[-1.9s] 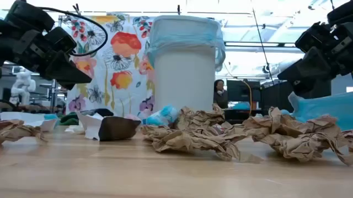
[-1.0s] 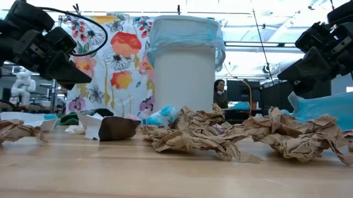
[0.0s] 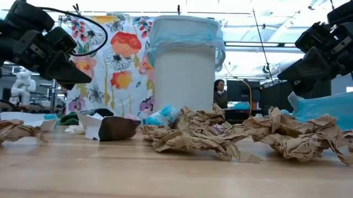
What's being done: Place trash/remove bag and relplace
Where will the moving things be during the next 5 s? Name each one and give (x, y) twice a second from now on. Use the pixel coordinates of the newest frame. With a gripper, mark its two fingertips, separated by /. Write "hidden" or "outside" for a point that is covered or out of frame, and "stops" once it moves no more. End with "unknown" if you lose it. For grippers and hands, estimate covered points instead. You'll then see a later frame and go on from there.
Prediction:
robot's right gripper: (277, 78)/(277, 78) (277, 78)/(277, 78) (277, 78)/(277, 78) (277, 78)/(277, 78) (277, 78)/(277, 78) (264, 69)/(264, 69) (237, 77)/(237, 77) (245, 86)/(245, 86) (268, 74)/(268, 74) outside outside

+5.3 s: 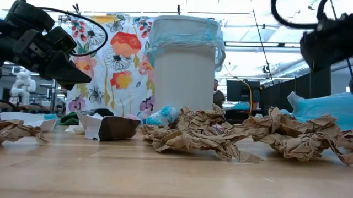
crumpled brown paper: (339, 137) (335, 107) (292, 36) hidden hidden hidden hidden hidden hidden hidden hidden
robot's left gripper: (89, 83)/(88, 82) (89, 83)/(88, 82) (89, 83)/(89, 83) (91, 85)/(91, 84) (94, 68)/(94, 67) (84, 40)/(84, 40) (77, 44)/(78, 44) (77, 53)/(77, 53) (81, 46)/(81, 46) stops
robot's right gripper: outside outside (282, 24)/(282, 24) outside (181, 13)/(181, 13) (176, 29)/(179, 32) (194, 19)/(200, 24) (239, 29)/(245, 33) (258, 85)/(264, 86) (253, 114)/(259, 114) (256, 126)/(257, 127)

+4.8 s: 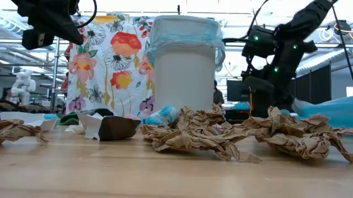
small white wad: hidden (263, 103) (244, 14) (207, 14) hidden hidden hidden hidden hidden hidden hidden
blue and white wad: (51, 120) (51, 120) (51, 120) (51, 120) (51, 120) (51, 120) (51, 121) (52, 122) (53, 123) (88, 76) (118, 24)
robot's left gripper: (82, 44)/(82, 44) (81, 44)/(82, 44) (85, 44)/(85, 44) (94, 48)/(95, 46) (92, 65)/(97, 58) (72, 80)/(79, 75) (49, 97)/(58, 98) (43, 118)/(51, 122) (49, 124)/(50, 124) (93, 79)/(94, 78) (124, 28)/(125, 27)
robot's right gripper: (255, 125)/(260, 126) (263, 100)/(263, 100) (243, 12)/(243, 12) (198, 2)/(198, 2) (186, 18)/(188, 21) (188, 11)/(194, 17) outside outside outside outside/(256, 6) (259, 36)/(265, 40)

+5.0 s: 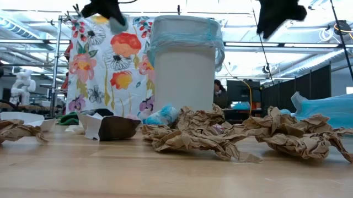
white trash bin with blue liner: (185, 69) (185, 69) (185, 69) (185, 69) (185, 69) (185, 69) (187, 69) (189, 69) (192, 69) (198, 70) (206, 71)
blue and white wad: (118, 24) (152, 20) hidden hidden hidden hidden hidden hidden hidden hidden hidden
blue and pink wad: (146, 115) (146, 115) (146, 115) (146, 115) (146, 115) (146, 115) (146, 115) (146, 116) (146, 117) (147, 117) (148, 102)
robot's left gripper: (124, 28)/(125, 27) (157, 21)/(158, 19) (177, 22)/(180, 16) (173, 24)/(179, 14) (133, 20)/(136, 12) (121, 66)/(123, 59) (129, 97)/(130, 95) (141, 109)/(140, 111) (149, 102)/(150, 105) (154, 112)/(157, 115) (160, 117)/(161, 117)
robot's right gripper: (259, 36)/(265, 40) (244, 64)/(252, 72) (242, 62)/(250, 71) stops

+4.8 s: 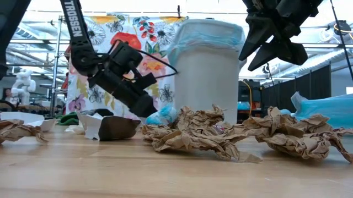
blue and pink wad: (150, 118) (145, 78) (149, 25) (173, 6) hidden hidden hidden hidden hidden hidden hidden
brown paper scrap: hidden hidden hidden hidden hidden hidden hidden hidden hidden (269, 56) (233, 12)
robot's left gripper: (161, 121)/(161, 122) (155, 84)/(155, 84) (148, 13)/(149, 12) (179, 4)/(179, 3) (196, 12)/(201, 7) (175, 11)/(180, 6) (151, 28)/(156, 19) (124, 42)/(129, 32) (104, 57)/(110, 47) (98, 66)/(103, 59) (103, 70)/(107, 64)
robot's right gripper: (241, 61)/(249, 70) (242, 62)/(250, 71) (245, 65)/(253, 73) (242, 62)/(250, 71) (239, 59)/(248, 69) (257, 72)/(264, 79) (289, 89)/(294, 92) (288, 114)/(289, 112) (289, 121)/(289, 121) (272, 24)/(272, 24) outside

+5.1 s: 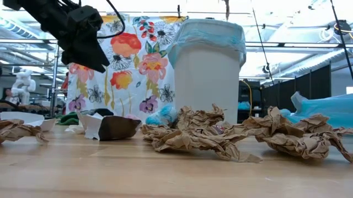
brown paper scrap: (226, 3) (210, 19) hidden hidden hidden hidden hidden hidden hidden hidden hidden
pale tissue scrap: (145, 119) (145, 119) (145, 119) (145, 119) (145, 119) (145, 119) (150, 108) (145, 52) (171, 7) hidden hidden
robot's left gripper: (104, 72)/(108, 66) (112, 73)/(116, 67) (113, 84)/(117, 81) (130, 94)/(135, 93) (133, 106)/(138, 104) (141, 116)/(146, 114) (152, 102)/(152, 102) (145, 47)/(145, 47) (171, 2)/(171, 2) (194, 19)/(197, 13) (176, 11)/(180, 2)
robot's right gripper: outside (212, 21)/(216, 23) (222, 0)/(228, 7) outside/(245, 3) outside/(250, 2) outside outside/(257, 1) (275, 23)/(283, 29) (266, 52)/(275, 60) (264, 52)/(273, 61) (257, 53)/(264, 61)

